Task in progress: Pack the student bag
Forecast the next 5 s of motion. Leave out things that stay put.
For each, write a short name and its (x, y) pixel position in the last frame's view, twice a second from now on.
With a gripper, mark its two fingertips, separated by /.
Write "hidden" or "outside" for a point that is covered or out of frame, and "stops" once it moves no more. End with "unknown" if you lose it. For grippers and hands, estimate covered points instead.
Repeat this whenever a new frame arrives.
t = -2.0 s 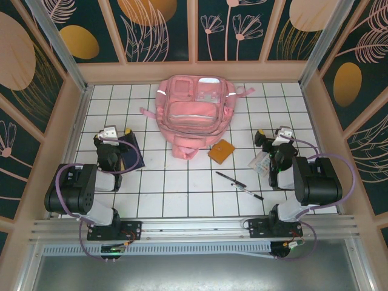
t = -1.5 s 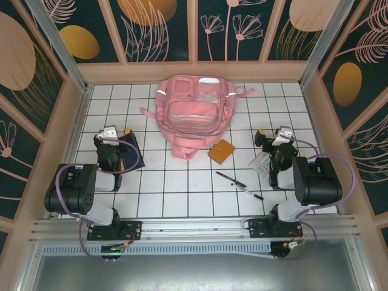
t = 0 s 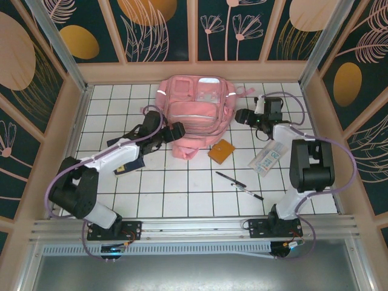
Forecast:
pink backpack: (195, 113) (192, 114) (189, 113) (185, 114) (186, 113) (186, 112) (188, 112) (188, 110) (189, 109) (193, 110) (192, 112)
robot's left gripper: (162, 136)/(180, 129) (163, 146)/(172, 141) (157, 138)/(157, 138) (150, 130)/(150, 130) (151, 127)/(151, 127) (153, 127)/(153, 127) (156, 126)/(156, 126) (157, 120)/(157, 120) stops
robot's right gripper: (237, 115)/(249, 119) (236, 114)/(242, 117) (226, 120)/(230, 121) (218, 124)/(222, 124) (217, 129)/(221, 128) (219, 128)/(219, 128) (220, 127)/(223, 127) (217, 126)/(222, 126) (219, 125)/(219, 125) (222, 132)/(222, 132) (214, 143)/(214, 143)

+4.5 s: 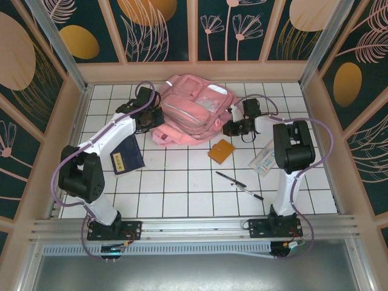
robot's left gripper: (158, 121)/(158, 121) (157, 118)/(157, 118) (159, 114)/(159, 114) (159, 115)/(159, 115) (157, 120)/(157, 120) (154, 123)/(162, 119) (165, 127)/(176, 126) (179, 147)/(191, 148) (183, 147)/(195, 150) (186, 141)/(197, 145) (186, 140)/(195, 141)
robot's right gripper: (222, 132)/(222, 132) (214, 143)/(214, 143) (212, 139)/(212, 139) (201, 150)/(201, 150) (184, 146)/(185, 147) (180, 149)/(186, 150) (197, 144)/(202, 137) (203, 143)/(205, 133) (203, 139)/(203, 139) (205, 135)/(205, 135) (203, 135)/(203, 135)

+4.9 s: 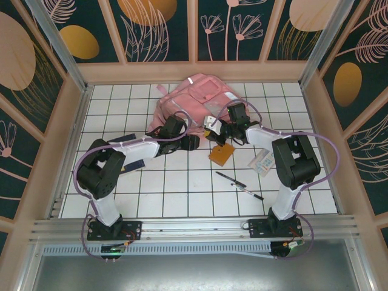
pink backpack: (199, 109) (200, 109) (202, 109) (204, 110) (205, 111) (207, 113) (208, 114) (209, 115) stops
robot's left gripper: (186, 140)/(197, 142) (190, 137)/(190, 137) (177, 136)/(177, 136) (181, 139)/(181, 139) (166, 130)/(166, 130) (168, 135)/(168, 135) (167, 133)/(167, 133) (165, 132)/(173, 138) (170, 130)/(175, 139) (177, 139)/(177, 140) (165, 130)/(165, 130)
robot's right gripper: (204, 135)/(204, 135) (204, 134)/(204, 134) (206, 136)/(207, 135) (193, 141)/(196, 125) (198, 137)/(198, 137) (195, 141)/(198, 127) (186, 144)/(187, 139) (191, 143)/(191, 143) (191, 144)/(191, 144) (192, 144)/(192, 144) (199, 144)/(199, 144)

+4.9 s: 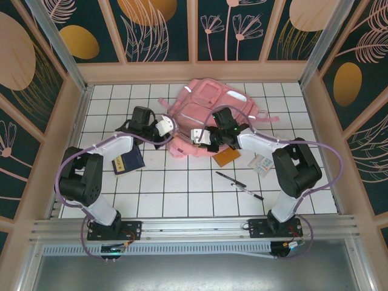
pink backpack: (210, 117) (208, 119) (209, 121) (211, 122) (211, 123) (211, 124) (212, 122) (212, 123) (210, 126) (208, 128) (208, 129)
robot's left gripper: (173, 135)/(173, 135) (164, 133)/(164, 133) (168, 132)/(168, 132) (159, 131)/(159, 131) (171, 141)/(176, 152) (177, 140)/(180, 148) (179, 137)/(179, 137) (144, 119)/(144, 119) (159, 134)/(164, 145) (169, 140)/(173, 149) (173, 141)/(173, 142)
robot's right gripper: (197, 144)/(197, 144) (192, 143)/(195, 129) (178, 152)/(182, 140) (186, 149)/(186, 149) (191, 149)/(191, 148) (192, 152)/(192, 151) (194, 148)/(194, 148) (196, 148)/(196, 148) (195, 155)/(195, 155) (193, 157)/(193, 156) (191, 158)/(191, 158)

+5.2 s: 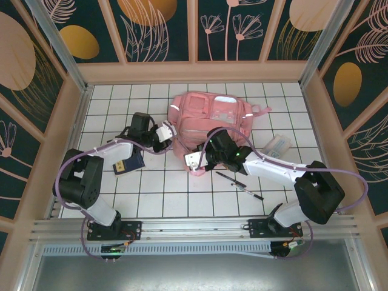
pink backpack: (209, 129) (201, 130) (201, 133) (199, 135) (199, 135) (199, 135) (198, 135) (197, 135) (195, 131) stops
robot's left gripper: (173, 138)/(173, 138) (156, 128)/(156, 128) (154, 129)/(155, 130) (154, 114)/(159, 121) (191, 140)/(193, 151) (193, 139)/(194, 151) (191, 140)/(193, 153) (193, 148)/(194, 162) (192, 148)/(193, 162) (187, 128)/(191, 143) (176, 128)/(183, 147)
robot's right gripper: (192, 157)/(191, 156) (188, 158)/(188, 158) (186, 163)/(185, 161) (189, 153)/(199, 130) (238, 126)/(251, 132) (225, 149)/(231, 154) (220, 144)/(222, 147) (214, 146)/(222, 154) (216, 149)/(216, 149) (215, 127)/(215, 128) (215, 119)/(215, 119)

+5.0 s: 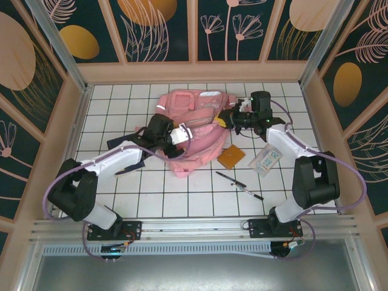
pink backpack: (194, 129) (194, 126) (190, 123) (196, 109) stops
dark blue notebook: (125, 155) (125, 155) (125, 155) (125, 155) (125, 155) (125, 155) (125, 155) (125, 152) (132, 148) (138, 147) (141, 147)
robot's left gripper: (176, 128)/(184, 148) (172, 119)/(172, 120) (168, 100)/(169, 100) (178, 91)/(181, 93) (173, 100)/(188, 104) (109, 126)/(130, 118) (102, 160)/(112, 150) (114, 161)/(115, 160) (119, 155)/(119, 154) (126, 155)/(126, 155) (129, 156)/(129, 156)
robot's right gripper: (215, 119)/(215, 119) (215, 112)/(217, 116) (218, 119)/(226, 121) (180, 156)/(187, 150) (177, 148)/(184, 144) (153, 143)/(162, 141) (140, 158)/(149, 158) (137, 159)/(145, 161) (141, 158)/(148, 162) (147, 154)/(154, 159) (152, 152)/(160, 155)

